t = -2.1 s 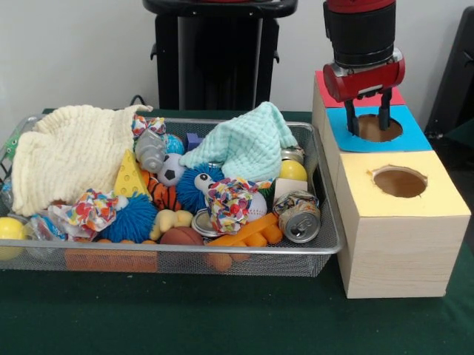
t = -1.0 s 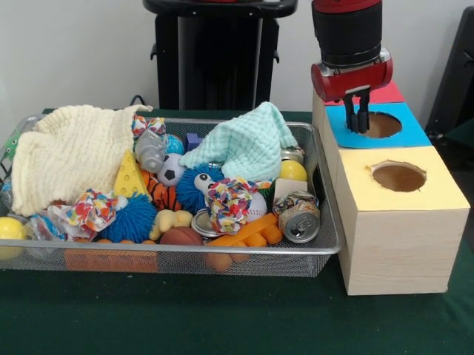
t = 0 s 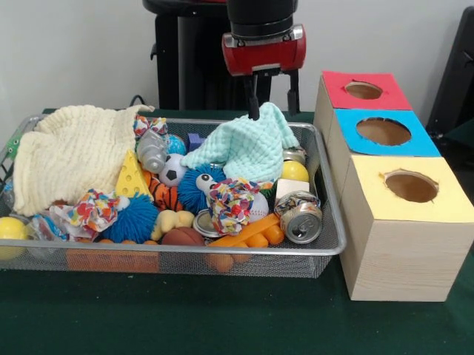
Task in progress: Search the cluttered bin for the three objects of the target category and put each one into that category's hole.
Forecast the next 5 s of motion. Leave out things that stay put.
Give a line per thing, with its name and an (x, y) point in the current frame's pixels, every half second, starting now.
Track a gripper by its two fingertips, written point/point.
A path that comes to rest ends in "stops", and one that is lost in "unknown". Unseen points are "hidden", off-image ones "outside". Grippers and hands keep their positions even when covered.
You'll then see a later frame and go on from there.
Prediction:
gripper: (285, 115)/(256, 119) (281, 119)/(252, 122) (260, 125)/(230, 127) (228, 128)/(198, 128) (208, 127)/(179, 126) (198, 126)/(168, 125) (181, 127)/(152, 125) (162, 140)/(133, 138) (135, 147)/(108, 145) (106, 140)/(79, 137) (100, 131)/(73, 127)

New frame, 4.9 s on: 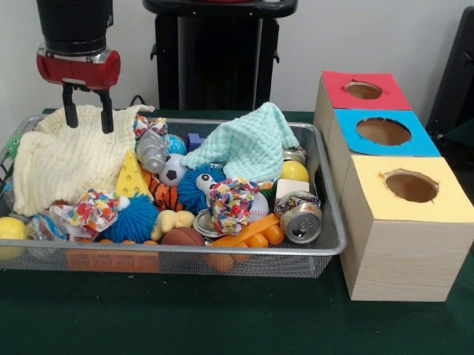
cream cloth: (76, 155) (76, 155) (75, 156) (74, 157) (72, 156) (71, 156) (84, 158) (124, 160) (158, 162) (185, 164) (205, 169)
mint green cloth: (247, 145) (247, 145) (247, 145) (247, 145) (247, 145) (247, 145) (249, 145) (255, 145) (262, 145) (270, 147) (274, 151)
yellow cheese wedge: (132, 178) (132, 178) (132, 178) (132, 179) (131, 180) (131, 181) (140, 182) (161, 184) (168, 194) (174, 200) hidden
silver-gray bottle: (152, 151) (152, 151) (152, 151) (155, 154) (155, 154) (154, 154) (167, 167) (196, 182) (209, 187) (224, 189) (238, 190)
gripper: (98, 131)/(72, 127) (112, 136)/(86, 133) (125, 148)/(100, 147) (135, 157)/(111, 156) (138, 163)/(120, 163) (129, 163)/(129, 163) (130, 153)/(130, 153) (193, 160)/(193, 160) (226, 164)/(226, 164) (237, 167)/(237, 167) (270, 169)/(270, 169)

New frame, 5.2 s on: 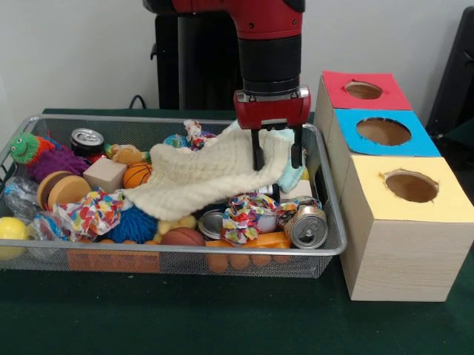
gripper: (282, 168)/(267, 169) (292, 172)/(266, 175) (273, 153)/(246, 155) (193, 129)/(166, 128) (151, 132)/(124, 130) (139, 148)/(111, 146) (110, 155)/(82, 152) (73, 164)/(45, 160) (45, 186)/(17, 181) (40, 199)/(13, 194) (40, 191)/(14, 186)

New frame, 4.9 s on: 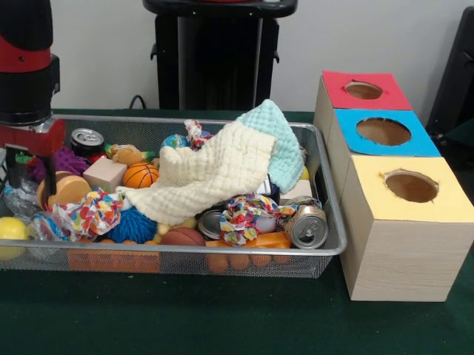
toy hamburger: (64, 192) (64, 192) (68, 189) stops
crushed clear plastic bottle: (23, 200) (23, 198) (24, 199) (26, 201) (26, 201) (26, 201) (26, 201) (26, 201) (28, 206) (27, 210) (27, 211)
gripper: (40, 193)/(13, 188) (39, 180)/(13, 175) (30, 187)/(5, 182) (29, 191)/(4, 186) (29, 191)/(4, 186) (29, 192)/(4, 187) (29, 193)/(4, 187) (29, 193)/(4, 188) (6, 191)/(6, 191) outside outside

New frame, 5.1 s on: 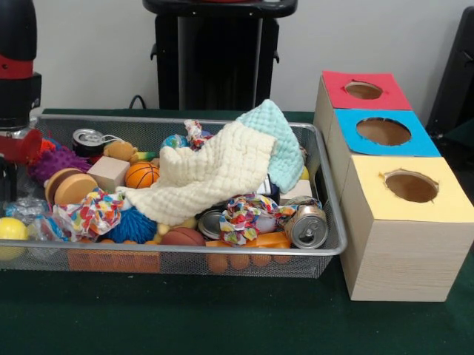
purple spiky toy: (59, 165) (61, 164) (71, 161) (72, 161) (71, 161) stops
black soda can: (89, 144) (93, 144) (107, 143) stops
gripper: outside (31, 184)/(31, 184) (68, 177)/(66, 177) (78, 180)/(57, 177) (78, 179)/(56, 177) (74, 167)/(50, 164) (70, 161)/(46, 158) (54, 170)/(30, 166) (24, 188)/outside (31, 206)/(7, 201) (37, 211)/(14, 207)

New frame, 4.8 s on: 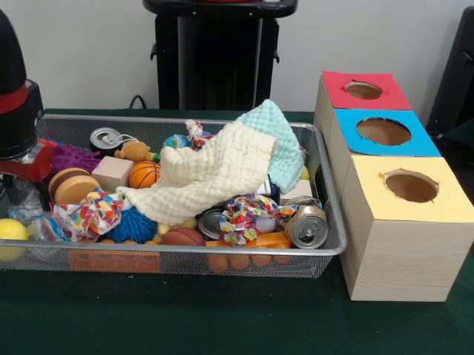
crushed clear plastic bottle: (27, 207) (27, 208) (29, 211) (31, 215) (32, 215) (33, 214) (33, 214) (33, 214) (33, 214) (35, 214) (40, 214)
gripper: (38, 210)/(14, 205) (37, 212)/(14, 207) (37, 213)/(19, 210) (31, 218)/(31, 218) (31, 218)/(31, 218) (44, 223)/(19, 219) (44, 223)/(19, 219) (44, 222)/(19, 219) (45, 222)/(20, 218) (45, 222)/(21, 218) (53, 221)/(28, 218)

